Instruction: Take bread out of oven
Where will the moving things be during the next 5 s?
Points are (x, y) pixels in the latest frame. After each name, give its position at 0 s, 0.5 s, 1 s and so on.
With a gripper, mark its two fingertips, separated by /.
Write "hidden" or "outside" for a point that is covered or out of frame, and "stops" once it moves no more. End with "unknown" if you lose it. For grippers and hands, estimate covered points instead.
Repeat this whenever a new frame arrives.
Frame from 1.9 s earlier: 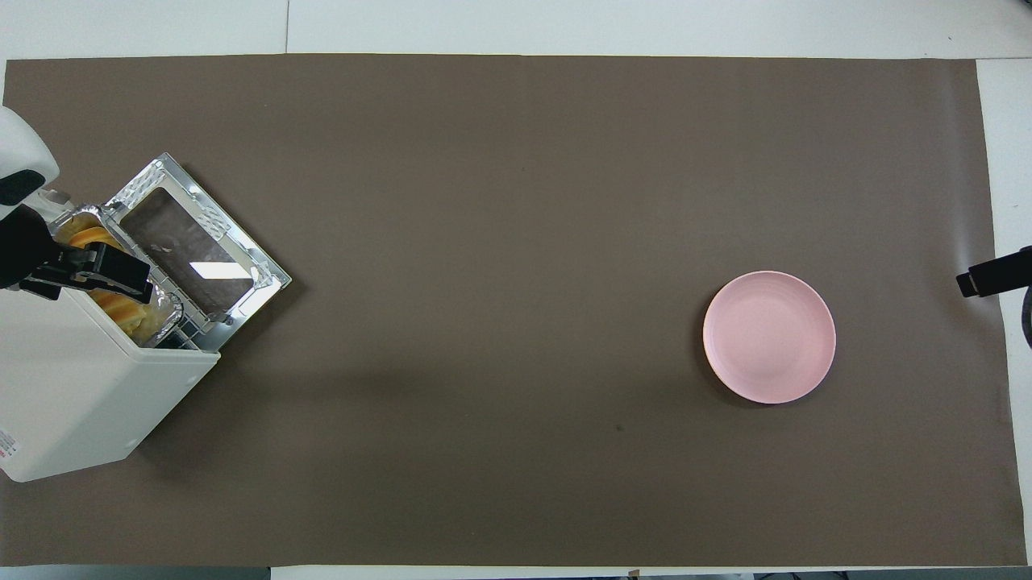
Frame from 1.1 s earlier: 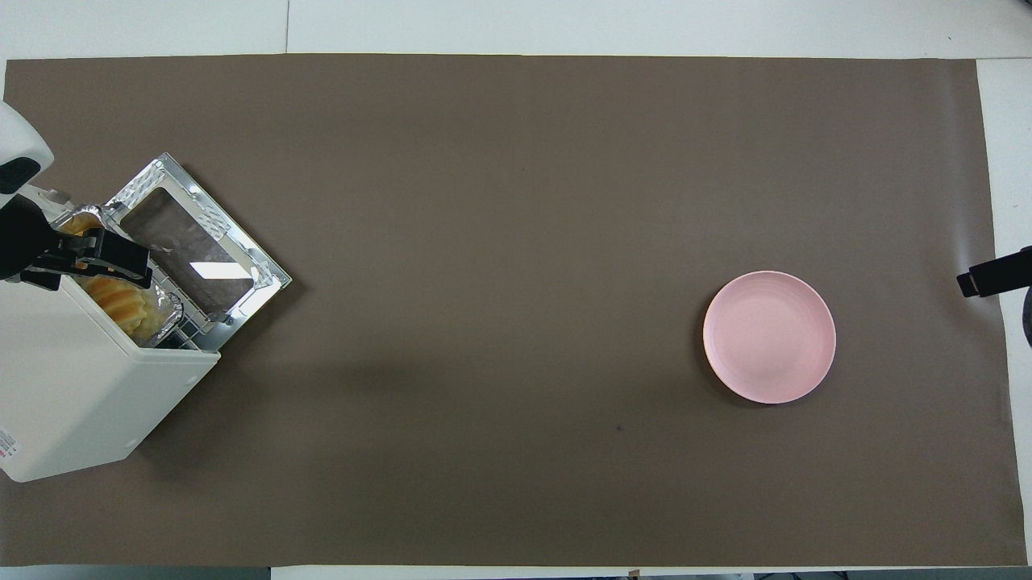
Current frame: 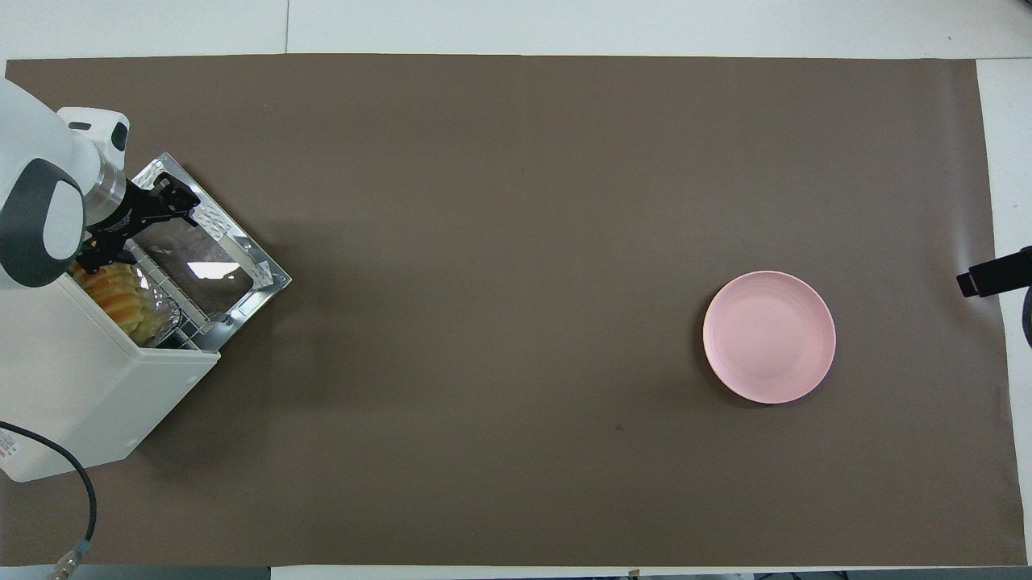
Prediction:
foil tray: (110, 280) (107, 283) (106, 284) (115, 280) (126, 276) (202, 249) (359, 244) (470, 276) (488, 288) stops
golden bread loaf: (106, 284) (103, 286) (103, 287) (109, 283) (120, 278) (198, 240) (362, 230) (474, 266) (493, 277) stops
robot's left gripper: (186, 219)/(131, 257) (180, 225)/(126, 264) (173, 219)/(118, 258) (175, 239)/(136, 266) (167, 261)/(162, 264) (225, 212)/(224, 213) (405, 219)/(404, 219) (516, 294)/(515, 294) (523, 288)/(509, 289) (448, 226)/(384, 245) (209, 237)/(132, 254)
robot's right gripper: outside/(970, 284) outside/(970, 284) outside/(970, 284) outside/(970, 284) outside/(970, 284) outside/(971, 284) outside/(970, 284) outside/(970, 285) outside/(968, 294) (1002, 276)/(919, 298) (792, 278)/(718, 290)

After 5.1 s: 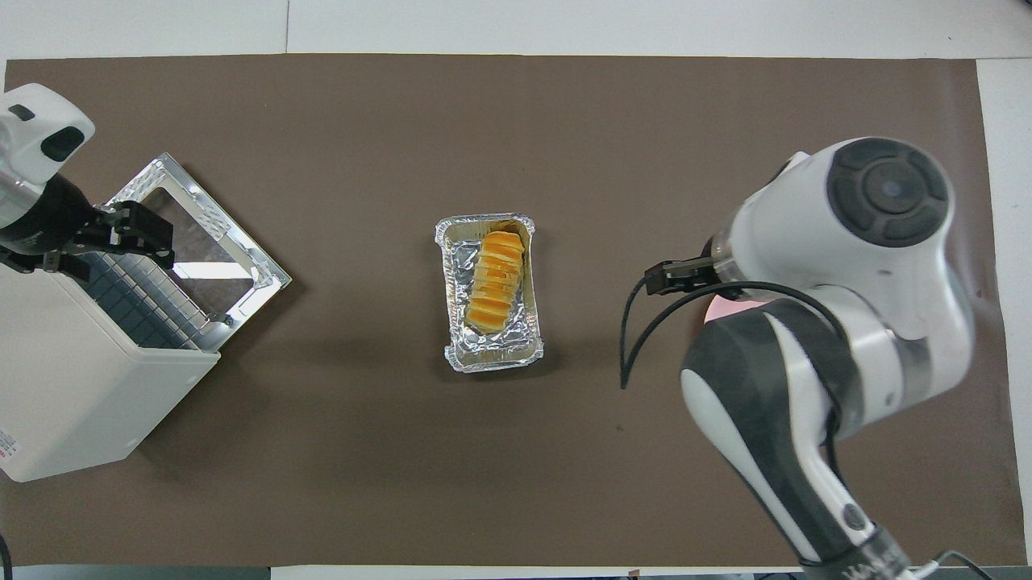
foil tray: (490, 292) (490, 292) (490, 292) (490, 292) (494, 286) (505, 269) (629, 212) (707, 193) (720, 187) stops
golden bread loaf: (495, 280) (495, 280) (495, 280) (499, 280) (508, 276) (515, 260) (635, 204) (702, 185) (713, 181) stops
robot's left gripper: (161, 260)/(81, 273) (156, 317)/(76, 327) (156, 311)/(76, 319) (133, 303)/(46, 310) stops
robot's right gripper: (734, 277)/(662, 286) (587, 281)/(523, 281) (562, 276)/(503, 275) (555, 277)/(516, 277) (536, 276)/(536, 276) (552, 258)/(551, 258) (675, 189)/(674, 189) (744, 177)/(743, 177) (753, 169)/(747, 169) (783, 167)/(732, 175) (754, 174)/(696, 187)

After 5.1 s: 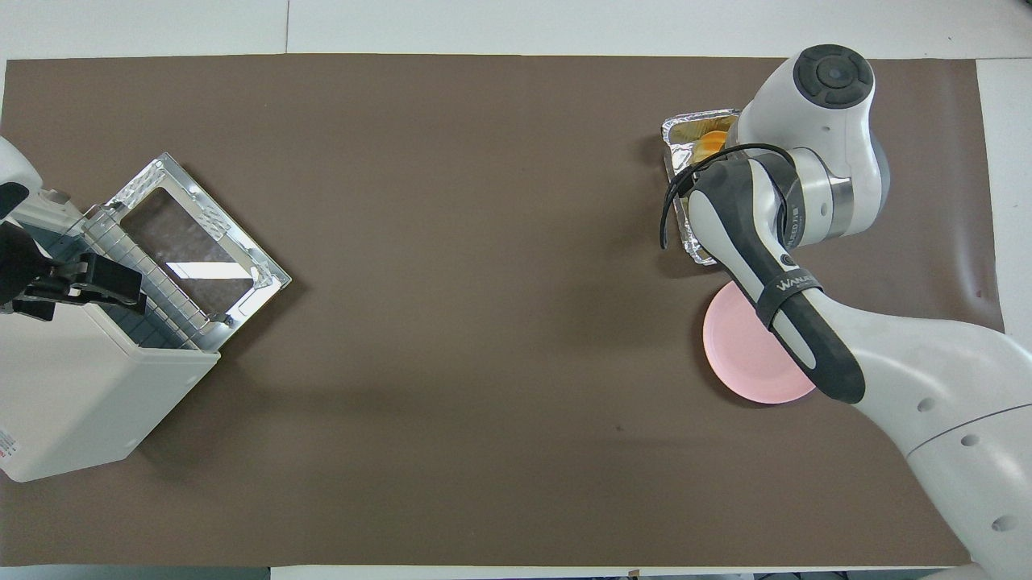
golden bread loaf: (714, 180) (714, 180) (714, 180) (737, 192) (776, 237) (788, 308) (771, 330) stops
robot's right gripper: (749, 179)/(692, 192) (739, 180)/(690, 191) (720, 186)/(709, 188) (739, 187)/(733, 188) (785, 241)/(778, 243) (786, 328)/(779, 329) (770, 338)/(764, 339) (787, 337)/(749, 343) (857, 298)/(789, 311) (979, 288)/(895, 311) outside/(940, 343)

